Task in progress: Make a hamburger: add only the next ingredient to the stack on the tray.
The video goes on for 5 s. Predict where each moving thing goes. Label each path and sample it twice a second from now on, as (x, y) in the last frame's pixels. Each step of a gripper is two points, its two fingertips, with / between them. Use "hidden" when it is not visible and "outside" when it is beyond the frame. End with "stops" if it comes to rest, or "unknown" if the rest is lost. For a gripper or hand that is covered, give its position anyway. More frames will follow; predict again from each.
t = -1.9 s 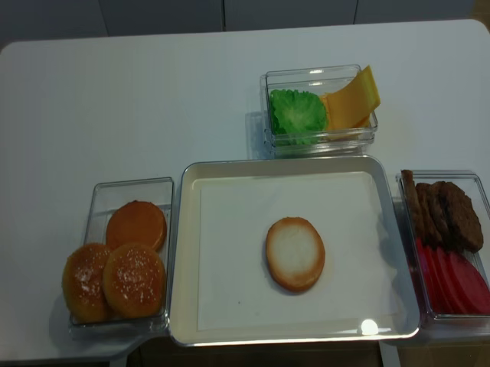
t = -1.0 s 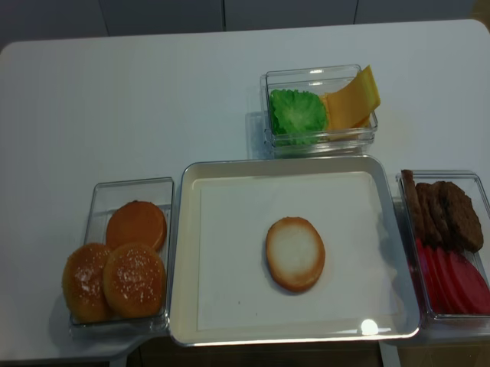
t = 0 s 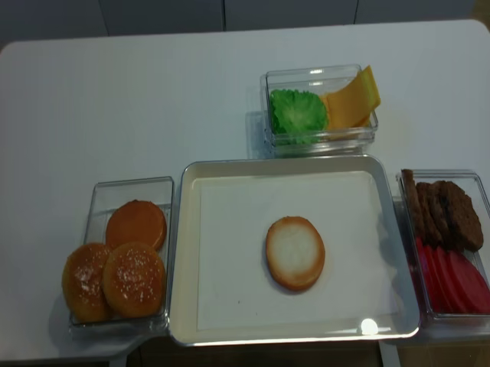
red tomato slice: (427, 276) (427, 276) (427, 276) (427, 276) (427, 276) (427, 276) (428, 276) (433, 270) (445, 241) (423, 202) (363, 212)
black robot gripper: outside outside (446, 243)/(469, 246) (421, 244)/(444, 246) (415, 254)/(438, 254) (414, 260)/(435, 258) (419, 260)/(432, 258) (429, 252)/(436, 251) (443, 220)/(451, 219) (425, 182)/(433, 181) (360, 197)/(368, 195)

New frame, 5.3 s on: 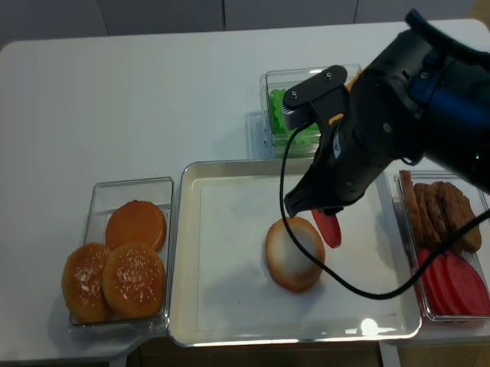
red tomato slice: (325, 219) (318, 222) (317, 224) (314, 229) (306, 237) (296, 247) stops
black robot gripper: (318, 206)/(327, 203) (311, 210)/(319, 207) (309, 213)/(318, 210) (302, 218)/(324, 210) (295, 223)/(332, 211) (290, 227)/(336, 213) (293, 232)/(341, 219) (337, 205)/(384, 195) (426, 168)/(472, 163) (464, 218)/(488, 218) outside

